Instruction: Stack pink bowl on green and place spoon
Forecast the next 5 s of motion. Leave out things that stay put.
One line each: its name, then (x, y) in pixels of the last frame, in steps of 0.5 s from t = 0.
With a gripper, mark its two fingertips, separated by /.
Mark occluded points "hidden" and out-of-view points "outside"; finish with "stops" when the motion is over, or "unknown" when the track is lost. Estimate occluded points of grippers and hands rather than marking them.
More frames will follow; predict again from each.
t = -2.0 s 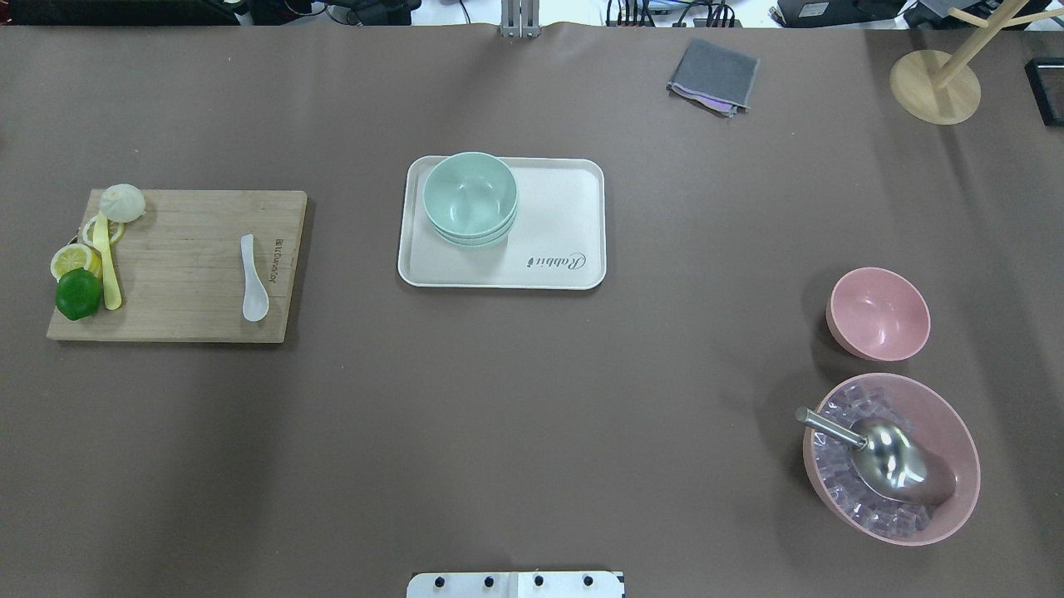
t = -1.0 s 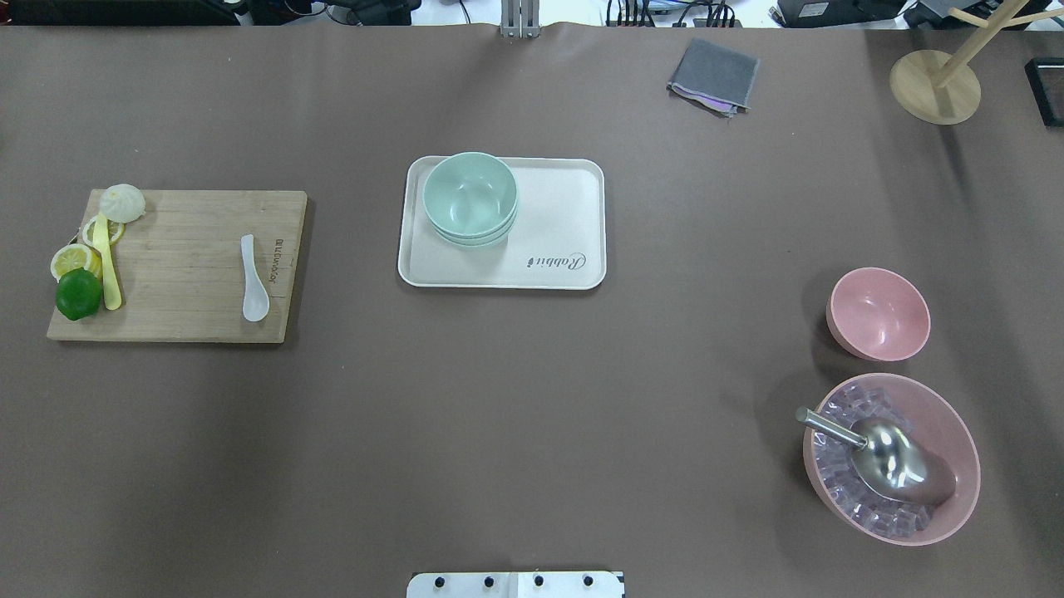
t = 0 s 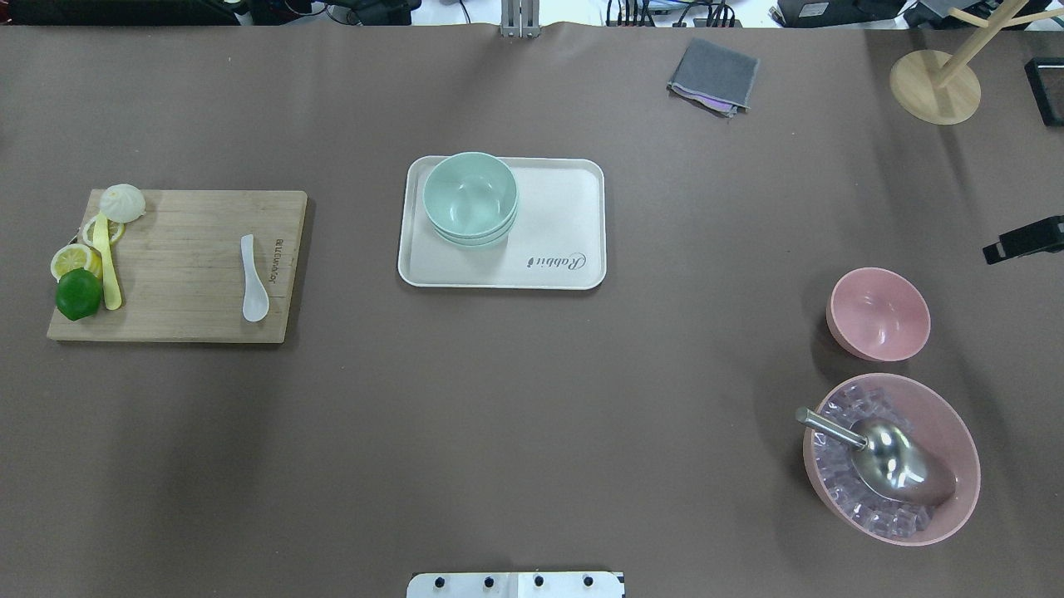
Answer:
small pink bowl: (878, 314) (878, 314) (878, 314) (878, 314) (878, 297) (778, 196) (627, 148) (553, 163) (480, 178) (460, 187) (465, 189)
robot's right gripper: (986, 258)/(1044, 247) (935, 286)/(983, 281) (906, 295)/(939, 292) (899, 308)/(928, 304) (910, 289)/(912, 289) (818, 188)/(820, 188) (673, 155)/(675, 155) (552, 150)/(555, 151) (510, 181)/(513, 182) (505, 193)/(508, 193) (512, 196)/(515, 197)

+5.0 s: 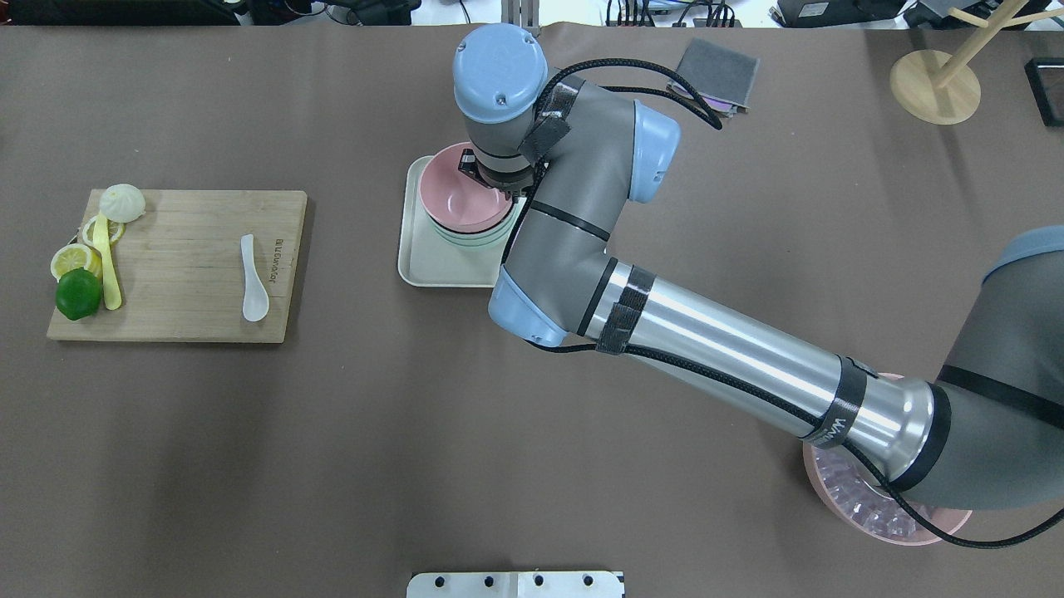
white ceramic spoon: (254, 281) (254, 281) (254, 281) (254, 281) (254, 281) (254, 281) (254, 281) (255, 281) (256, 281) (260, 276) (322, 225)
robot's left gripper: outside outside outside outside outside (20, 191)/(86, 179) (184, 249)/(245, 237) (223, 265)/(271, 256) (247, 268)/(268, 264) (256, 262)/(267, 260) (305, 212)/(316, 209)
robot's right gripper: (512, 196)/(515, 197) (513, 200)/(516, 201) (508, 198)/(511, 199) (501, 159)/(542, 172) (613, 118)/(675, 127) (794, 128)/(856, 126) (959, 158)/(1025, 154) (1040, 194)/outside (1044, 196)/outside (1045, 197)/outside (1060, 224)/outside

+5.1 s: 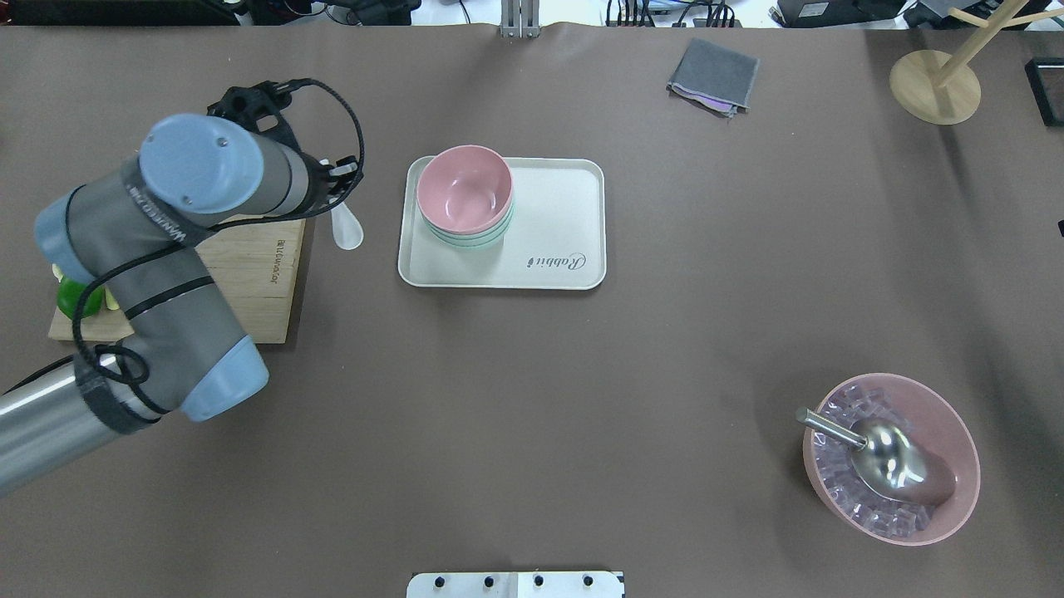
white ceramic spoon: (343, 208) (411, 173) (442, 180) (453, 186) stops
robot's left gripper: (333, 193)/(343, 189) (402, 156)/(412, 150) (430, 174)/(439, 168) (442, 179)/(453, 172) (414, 186)/(469, 163) (275, 150)/(349, 151) (14, 107)/(96, 133) outside outside outside outside
robot's right gripper: (1062, 231)/outside outside outside outside outside outside outside outside outside outside outside

